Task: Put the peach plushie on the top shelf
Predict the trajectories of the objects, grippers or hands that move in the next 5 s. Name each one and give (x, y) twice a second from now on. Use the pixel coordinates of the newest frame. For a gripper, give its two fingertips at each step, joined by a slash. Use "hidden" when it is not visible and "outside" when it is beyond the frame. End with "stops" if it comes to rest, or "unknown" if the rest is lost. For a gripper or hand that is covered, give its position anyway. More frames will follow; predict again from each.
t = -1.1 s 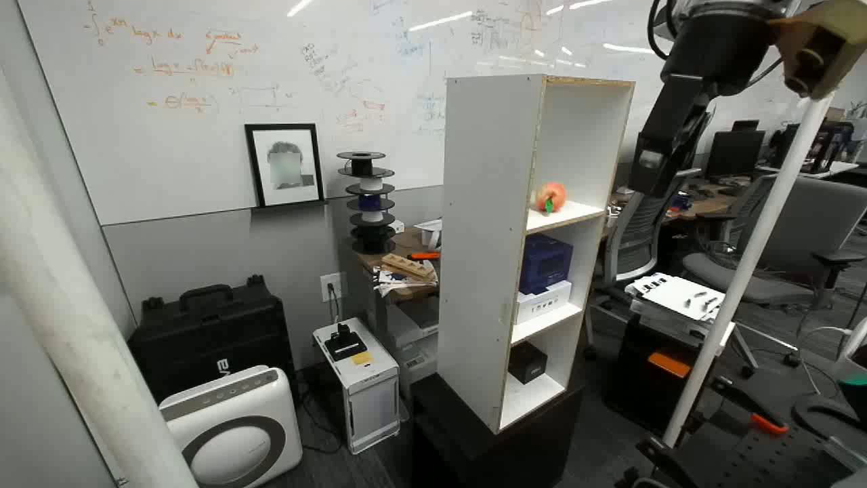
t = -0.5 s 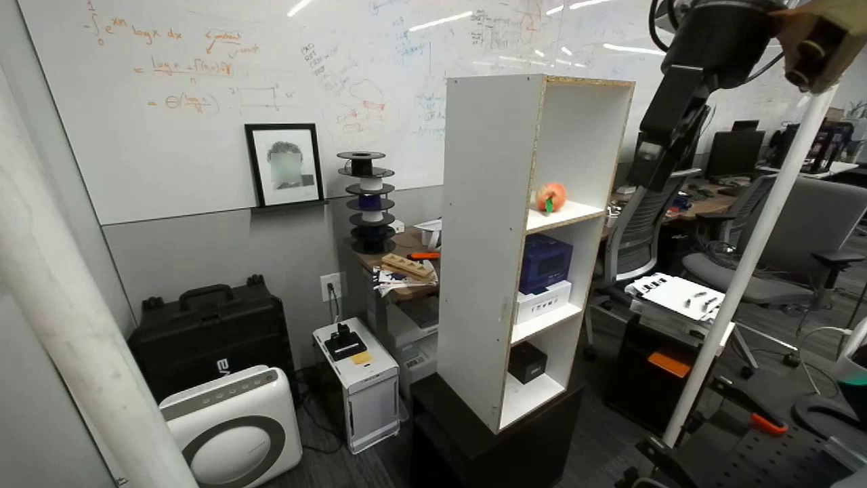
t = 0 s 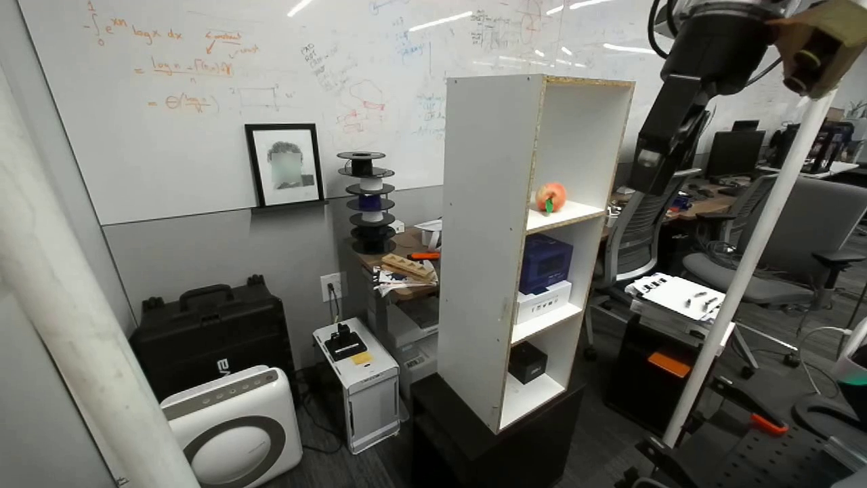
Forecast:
peach plushie: (550, 198) (550, 198) (550, 198) (550, 198) (550, 197) (550, 197) (548, 197) (562, 203) (611, 178) (653, 82) (645, 29)
gripper: (650, 194)/(635, 191) (668, 183)/(640, 186) (658, 183)/(627, 181) (618, 193)/(587, 194) (584, 187)/(553, 188) (567, 190)/(538, 190) (555, 197)/(530, 198) (564, 204)/(539, 203) (624, 193)/(597, 191) (665, 96)/(639, 89) (660, 8)/outside

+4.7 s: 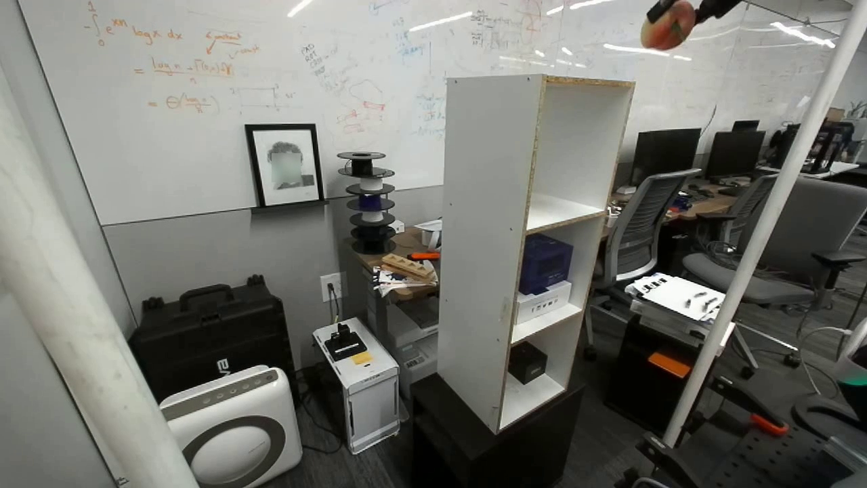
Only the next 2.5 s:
peach plushie: (668, 24) (624, 34) (590, 53) (580, 60) stops
gripper: (676, 34)/(650, 23) (634, 27)/(607, 15) (599, 60)/(573, 49) (595, 58)/(565, 43) (616, 44)/(586, 24) (714, 77)/(684, 54)

